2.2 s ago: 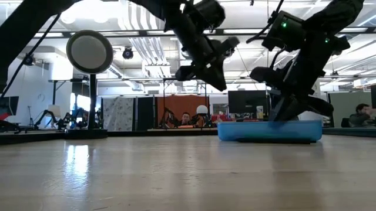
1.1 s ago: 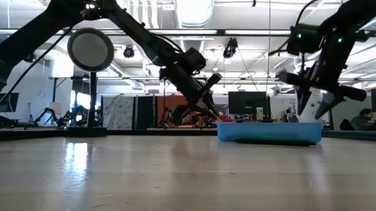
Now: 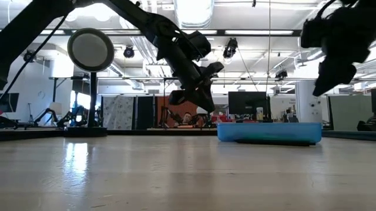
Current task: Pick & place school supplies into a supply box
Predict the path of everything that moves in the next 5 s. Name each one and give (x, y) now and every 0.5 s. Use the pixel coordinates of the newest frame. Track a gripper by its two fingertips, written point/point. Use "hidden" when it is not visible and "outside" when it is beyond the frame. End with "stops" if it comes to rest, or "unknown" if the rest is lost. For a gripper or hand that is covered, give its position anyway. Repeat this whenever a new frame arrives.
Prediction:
blue plastic supply box: (269, 132) (269, 132) (269, 132) (269, 132) (269, 132) (269, 132) (269, 132) (261, 133) (250, 134) (242, 134) (242, 134)
black pen: (275, 141) (275, 141) (275, 141) (273, 134) (271, 117) (270, 111) (266, 119) hidden hidden hidden hidden
robot's left gripper: (211, 111)/(212, 110) (205, 114)/(206, 114) (207, 97)/(209, 96) (204, 87)/(205, 86) (192, 90)/(193, 89) (188, 97)/(189, 97) (219, 100)/(221, 99) (171, 126)/(174, 125) (144, 119)/(146, 118) (137, 114)/(139, 112) (152, 111)/(154, 109)
robot's right gripper: (316, 86)/(315, 94) (315, 123)/(312, 123) (299, 145)/(301, 143) (298, 148)/(298, 148) (277, 87)/(277, 88) (285, 109)/(288, 110) (283, 104)/(289, 107) (264, 126)/(267, 126) (192, 121)/(195, 122) (189, 97)/(192, 97) (269, 103)/(274, 102)

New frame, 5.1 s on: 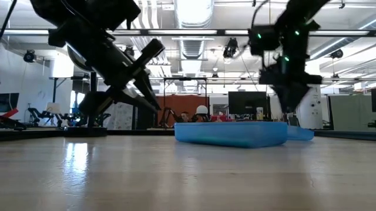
blue plastic supply box: (242, 134) (242, 133) (242, 131) (237, 134) (236, 134) (234, 134) (232, 134) (231, 134) (235, 128) (236, 121) (237, 111)
robot's left gripper: (157, 112)/(159, 110) (167, 110)/(169, 108) (170, 117)/(172, 115) (191, 121)/(194, 119) (170, 128)/(173, 127) (169, 128)/(171, 126) (172, 142)/(175, 140) (176, 141)/(178, 140) stops
robot's right gripper: (281, 110)/(288, 110) (291, 133)/(300, 132) (292, 140)/(297, 141) (284, 121)/(285, 122) (284, 112)/(285, 113) (270, 134)/(274, 135) (265, 133)/(268, 134) (267, 129)/(269, 131) (265, 113)/(267, 114) (257, 96)/(259, 98) (242, 73)/(243, 76)

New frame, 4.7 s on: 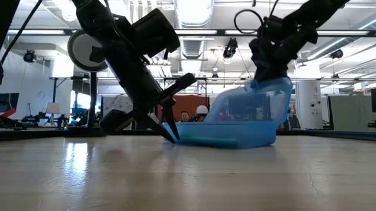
blue plastic supply box: (236, 118) (237, 107) (232, 108) (230, 124) (234, 130) stops
robot's left gripper: (176, 141)/(178, 139) (178, 139)/(180, 138) (179, 139)/(181, 137) (178, 139)/(181, 137) (164, 110)/(166, 109) (160, 64)/(161, 62) (154, 36)/(156, 35) (142, 10)/(143, 8) (149, 6)/(148, 3) (125, 33)/(124, 31) (102, 52)/(102, 49)
robot's right gripper: (251, 89)/(253, 91) (240, 75)/(241, 78) (220, 74)/(222, 78) (211, 111)/(213, 115) (205, 86)/(207, 90) (215, 120)/(217, 123) (207, 16)/(209, 19) outside outside/(300, 4) (313, 40)/(313, 44) (312, 53)/(312, 57)

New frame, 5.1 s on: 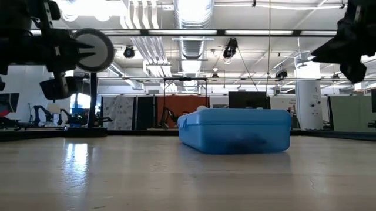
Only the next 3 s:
robot's left gripper: (97, 54)/(96, 51) (92, 43)/(91, 40) (92, 51)/(92, 48) (93, 55)/(92, 52) stops
robot's right gripper: (312, 56)/(312, 60) (289, 52)/(289, 56) stops

